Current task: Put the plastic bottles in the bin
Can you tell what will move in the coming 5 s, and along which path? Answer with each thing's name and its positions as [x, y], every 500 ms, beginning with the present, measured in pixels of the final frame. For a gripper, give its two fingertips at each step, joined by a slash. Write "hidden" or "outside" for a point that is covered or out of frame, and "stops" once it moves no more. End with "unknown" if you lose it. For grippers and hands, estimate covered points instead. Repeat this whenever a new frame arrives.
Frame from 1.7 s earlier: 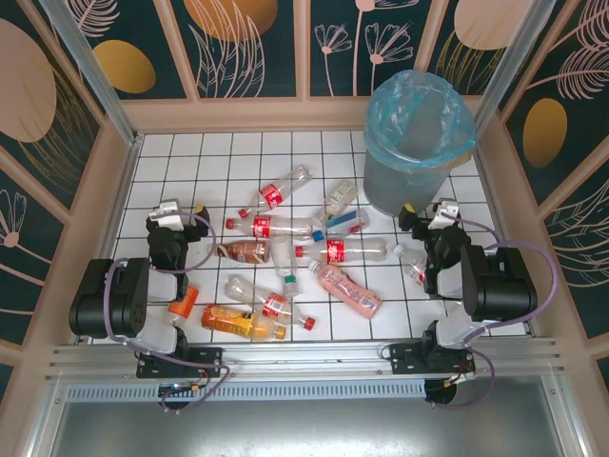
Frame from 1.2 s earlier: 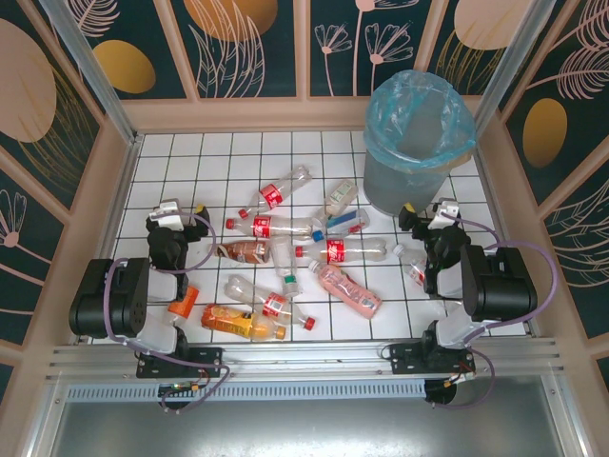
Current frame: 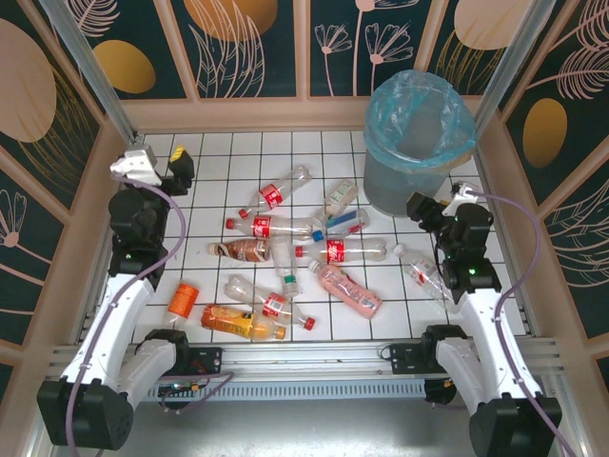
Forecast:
clear bottle with white cap: [424, 275] [427, 277] [430, 280] [432, 281] [432, 281] [432, 280] [431, 280] [430, 280] [428, 280] [431, 277] [421, 257]
robot's left gripper: [149, 150]/[179, 147] [210, 153]/[235, 166] [309, 214]/[316, 241] [335, 223]/[336, 253] [333, 224]/[334, 254] [332, 223]/[333, 253] [332, 223]/[333, 253] [333, 225]/[334, 254] [333, 225]/[334, 254] [333, 221]/[334, 251] [336, 200]/[340, 235]
robot's right gripper: [416, 194]/[439, 202] [384, 220]/[399, 222] [378, 231]/[395, 223] [389, 253]/[406, 243] [389, 253]/[407, 243] [393, 253]/[410, 243] [393, 256]/[409, 247] [393, 256]/[407, 247] [396, 252]/[406, 246] [400, 243]/[408, 239] [390, 215]/[399, 210]

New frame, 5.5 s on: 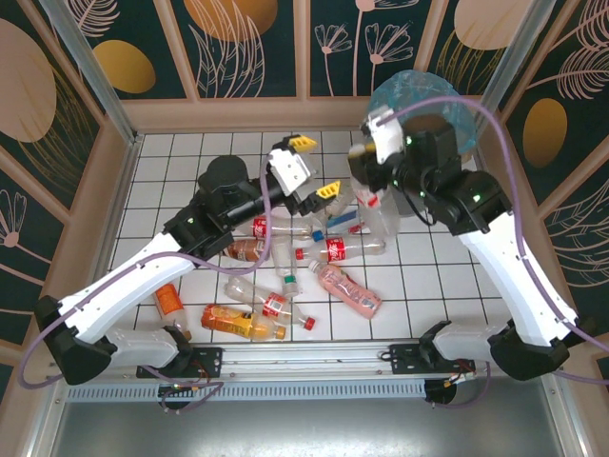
clear bottle with white cap: [375, 198] [413, 97] [407, 124] [401, 138] [401, 136] [401, 165] hidden hidden [400, 169] stops
robot's left gripper: [317, 145]/[338, 180] [311, 128]/[338, 160] [320, 141]/[346, 171] [307, 161]/[333, 188] [300, 155]/[329, 183] [300, 154]/[329, 182] [302, 159]/[329, 186] [264, 177]/[296, 191] [248, 236]/[278, 240] [260, 257]/[286, 262] [261, 261]/[287, 267]
robot's right gripper: [352, 158]/[362, 152] [408, 45]/[423, 42] [407, 85]/[418, 84] [401, 106]/[410, 105] [401, 103]/[415, 104] [401, 100]/[416, 100] [367, 105]/[385, 101] [313, 177]/[326, 167] [301, 232]/[311, 225] [302, 265]/[312, 256] [309, 272]/[320, 263]

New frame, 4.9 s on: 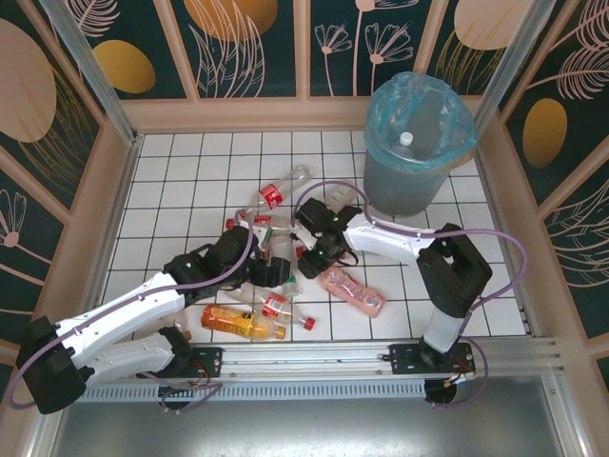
clear bottle with white cap: [400, 169] [400, 169] hidden hidden hidden hidden hidden hidden [393, 157] stops
pink bottle: [349, 289] [349, 292] [373, 235] [396, 177] [420, 119] [414, 122] hidden hidden hidden hidden hidden
robot's left gripper: [261, 261]/[287, 266] [260, 260]/[286, 266] [260, 246]/[286, 253] [268, 190]/[297, 201] [310, 149]/[338, 162] [341, 143]/[366, 159] [330, 166]/[354, 183] [328, 168]/[352, 185] [326, 169]/[350, 187] [317, 166]/[343, 184] [274, 192]/[303, 205]
robot's right gripper: [308, 271]/[319, 262] [314, 277]/[324, 267] [315, 269]/[321, 263] [330, 171]/[339, 166] [427, 71]/[442, 70] [422, 80]/[435, 81] [416, 99]/[427, 100] [422, 108]/[439, 109] [418, 111]/[439, 113] [409, 112]/[430, 113] [323, 149]/[341, 137]

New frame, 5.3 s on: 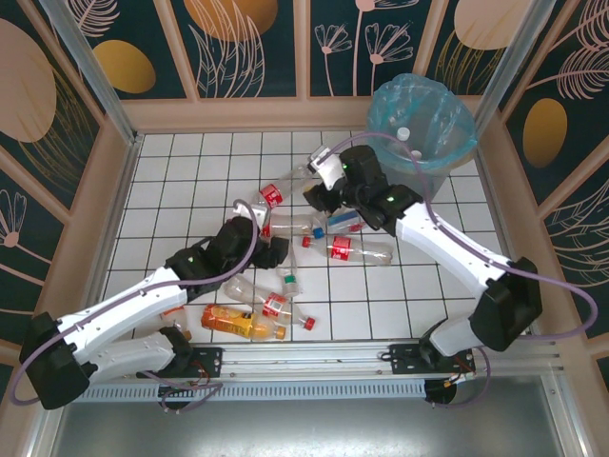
clear cola bottle with red cap: [349, 249] [349, 249] [349, 250] [349, 251] [349, 257] [351, 256] [359, 208] [390, 136] [393, 137] [395, 139] [398, 143]
robot's left gripper: [256, 233]/[283, 240] [246, 253]/[271, 256] [243, 255]/[269, 258] [243, 255]/[269, 257] [242, 252]/[269, 255] [242, 241]/[269, 245] [258, 179]/[288, 186] [305, 134]/[335, 147] [344, 117]/[372, 132] [346, 131]/[370, 142] [349, 134]/[373, 146]
robot's right gripper: [307, 190]/[320, 178] [304, 237]/[314, 223] [307, 250]/[315, 234] [309, 254]/[317, 237] [310, 255]/[316, 242] [309, 249]/[313, 240] [331, 170]/[340, 163] [402, 75]/[416, 73] [405, 61]/[419, 62] [407, 85]/[419, 86] [403, 98]/[415, 99]

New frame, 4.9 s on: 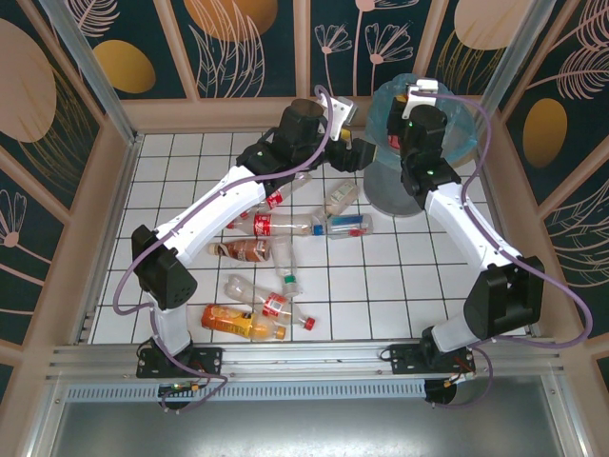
clear cola bottle with red cap: [398, 141] [395, 149] [386, 157] hidden [386, 157] stops
clear cola bottle with red cap: [267, 302] [267, 302] [267, 302] [267, 302] [267, 302] [267, 302] [267, 302] [267, 302] [270, 292] [274, 279] [279, 262]
robot's left gripper: [349, 134]/[372, 146] [349, 134]/[373, 146] [348, 136]/[372, 148] [301, 157]/[328, 170] [249, 204]/[277, 218] [255, 219]/[273, 252] [272, 239]/[273, 275] [272, 239]/[273, 276] [272, 241]/[274, 277] [272, 238]/[274, 275] [267, 232]/[267, 273]
robot's right gripper: [403, 98]/[415, 99] [398, 97]/[419, 98] [397, 98]/[418, 99] [335, 121]/[356, 113] [296, 241]/[306, 226] [305, 327]/[311, 305] [308, 333]/[317, 312] [308, 335]/[317, 315] [303, 331]/[309, 318] [301, 321]/[305, 313] [310, 291]/[315, 284]

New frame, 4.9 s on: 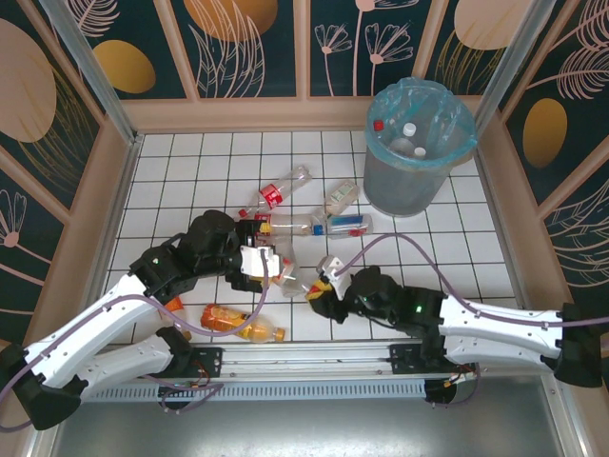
clear cola bottle with red cap: [277, 268] [273, 270] [273, 265] [277, 247] [282, 226] [287, 206] [324, 173] [392, 113] [407, 129] [407, 149] [407, 149]
robot's left gripper: [270, 232]/[271, 273] [258, 240]/[255, 275] [257, 254]/[254, 274] [282, 212]/[290, 232] [293, 197]/[303, 213] [294, 199]/[304, 214] [278, 183]/[305, 217] [269, 181]/[298, 213] [273, 187]/[300, 218] [275, 189]/[302, 219] [257, 183]/[289, 202]
robot's right gripper: [308, 296]/[313, 289] [310, 297]/[314, 290] [312, 294]/[318, 281] [307, 238]/[328, 203] [308, 164]/[327, 136] [292, 170]/[301, 150] [311, 127]/[319, 119] [409, 49]/[422, 48] [414, 84]/[425, 85] [405, 97]/[427, 99] [398, 104]/[420, 106]

